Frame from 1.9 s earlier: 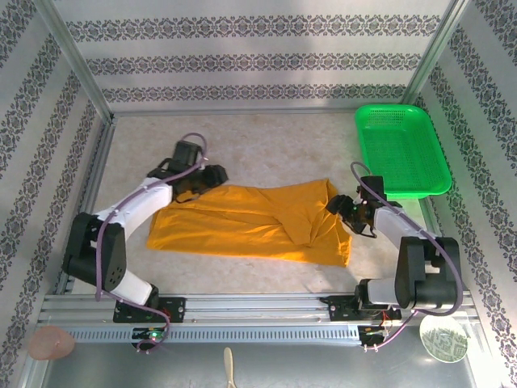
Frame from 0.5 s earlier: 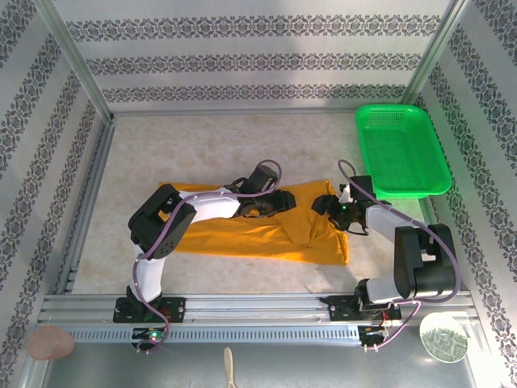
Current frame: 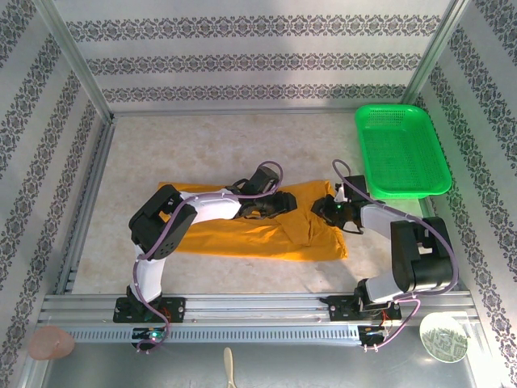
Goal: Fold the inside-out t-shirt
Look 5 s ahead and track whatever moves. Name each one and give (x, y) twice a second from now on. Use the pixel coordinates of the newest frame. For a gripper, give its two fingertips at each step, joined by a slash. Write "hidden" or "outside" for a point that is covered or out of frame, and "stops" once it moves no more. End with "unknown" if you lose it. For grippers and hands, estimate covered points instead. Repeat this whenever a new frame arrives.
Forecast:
orange t-shirt: (250, 220) (257, 219) (269, 216) (274, 217) (268, 220) (255, 223) (243, 225) (237, 226) (232, 226) (232, 226) (236, 222)
robot's left gripper: (286, 211)/(295, 207) (279, 205)/(288, 201) (223, 198)/(231, 193) (239, 220)/(248, 216) (207, 191)/(217, 185) (191, 187)/(200, 180) (184, 188)/(192, 180) (179, 193)/(187, 185) (208, 208)/(218, 204) (210, 227)/(222, 227) (216, 224)/(216, 224)
robot's right gripper: (312, 210)/(317, 215) (319, 208)/(319, 208) (339, 202)/(340, 203) (348, 184)/(348, 184) (322, 195)/(323, 195) (277, 200)/(277, 200) (234, 202)/(235, 202) (197, 206)/(215, 204) (276, 199)/(294, 203) (263, 204)/(277, 208) (272, 208)/(273, 208)

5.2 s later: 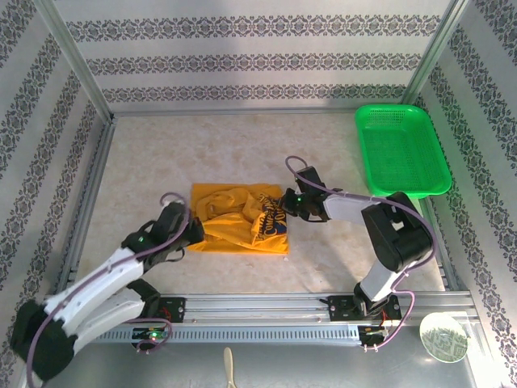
orange t-shirt: (239, 219) (250, 215) (260, 216) (262, 216) (263, 216) (265, 217) (275, 217) (279, 216) stops
robot's left gripper: (201, 228)/(201, 228) (198, 233)/(207, 228) (237, 210)/(252, 209) (245, 222)/(246, 222) (205, 224)/(213, 221) (228, 229)/(239, 225) (234, 210)/(244, 206) (240, 161)/(251, 158) (224, 189)/(234, 184) stops
robot's right gripper: (281, 206)/(282, 206) (295, 204)/(295, 205) (304, 211)/(304, 211) (304, 211)/(305, 212) (310, 214)/(311, 215) (312, 215)/(312, 216) (310, 239)/(311, 239) (306, 211)/(317, 218) (269, 185)/(283, 183) (285, 192)/(287, 191) (303, 174)/(303, 174)

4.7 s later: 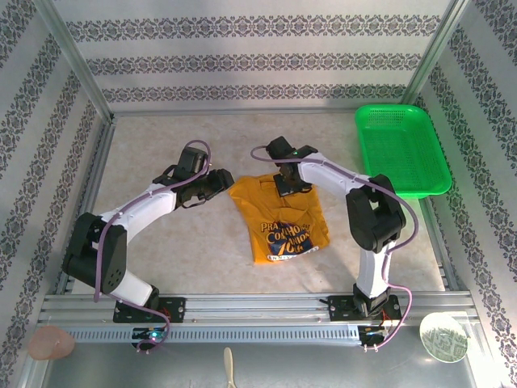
orange t-shirt: (281, 216) (281, 216) (281, 216) (284, 212) (290, 203) (290, 203) (290, 203) (290, 201) (291, 201) (291, 203) (289, 208)
robot's left gripper: (222, 188)/(232, 182) (222, 188)/(232, 182) (222, 188)/(232, 182) (223, 188)/(233, 182) (226, 192)/(236, 187) (270, 219)/(280, 218) (275, 232)/(285, 230) (257, 234)/(262, 234) (253, 233)/(257, 233) (267, 203)/(274, 203) (246, 201)/(254, 198)
robot's right gripper: (292, 188)/(292, 188) (291, 175)/(306, 172) (286, 198)/(297, 192) (303, 185)/(304, 185) (305, 169)/(317, 171) (313, 172)/(324, 175) (308, 172)/(316, 173) (317, 167)/(317, 167) (305, 151)/(315, 157) (318, 197)/(323, 199) (308, 230)/(313, 234)

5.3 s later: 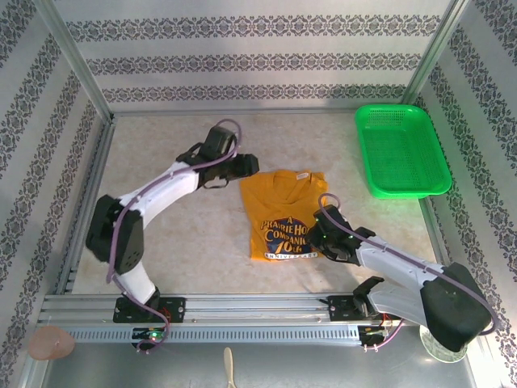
orange t-shirt: (285, 213) (285, 213) (285, 213) (286, 211) (288, 211) (290, 211) (293, 212) (295, 212) (296, 212) (294, 213) (290, 214)
robot's left gripper: (244, 171)/(256, 168) (264, 177)/(276, 181) (270, 176)/(272, 176) (264, 157)/(265, 157) (250, 160)/(268, 163) (248, 196)/(265, 196) (262, 223)/(274, 222) (266, 231)/(266, 231) (269, 231)/(269, 231) (260, 220)/(275, 220) (263, 235)/(277, 233)
robot's right gripper: (310, 237)/(316, 241) (311, 237)/(317, 241) (312, 237)/(318, 242) (313, 237)/(318, 241) (317, 233)/(324, 239) (318, 173)/(330, 179) (309, 175)/(322, 177) (322, 171)/(323, 171) (317, 156)/(329, 159) (333, 193)/(342, 197) (317, 234)/(324, 237)

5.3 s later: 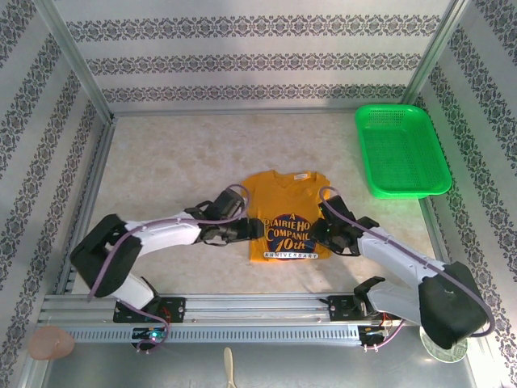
robot's left gripper: (246, 235)/(262, 233) (244, 180)/(258, 177) (246, 184)/(260, 182) (258, 185)/(258, 185) (266, 171)/(266, 171) (261, 175)/(261, 175) (247, 174)/(253, 166) (257, 175)/(265, 170) (260, 232)/(268, 226) (248, 233)/(258, 228) (256, 245)/(267, 243)
robot's right gripper: (313, 234)/(322, 239) (317, 216)/(328, 222) (314, 229)/(325, 235) (314, 228)/(324, 234) (314, 227)/(324, 233) (313, 226)/(324, 232) (312, 224)/(323, 231) (322, 215)/(326, 218) (314, 241)/(319, 246) (326, 217)/(337, 225) (312, 218)/(322, 224)

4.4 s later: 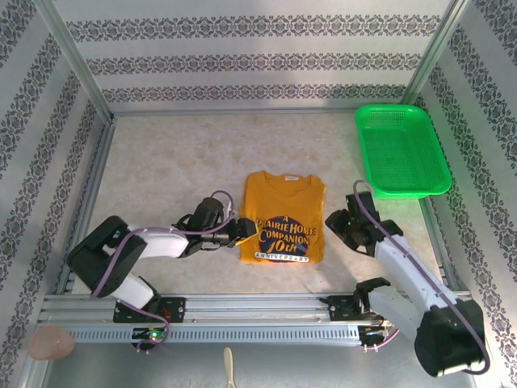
robot's left gripper: (250, 237)/(258, 232) (256, 236)/(266, 234) (252, 258)/(257, 257) (253, 259)/(256, 258) (235, 187)/(251, 182) (236, 190)/(254, 186) (241, 196)/(260, 194) (245, 196)/(261, 193) (248, 196)/(256, 194) (254, 195)/(259, 193) (262, 196)/(263, 196)
robot's right gripper: (330, 223)/(339, 232) (314, 218)/(324, 224) (315, 223)/(315, 223) (313, 213)/(326, 220) (316, 180)/(334, 188) (311, 186)/(330, 194) (301, 191)/(319, 197) (298, 191)/(316, 197) (302, 193)/(310, 197) (306, 195)/(309, 196) (307, 195)/(308, 196)

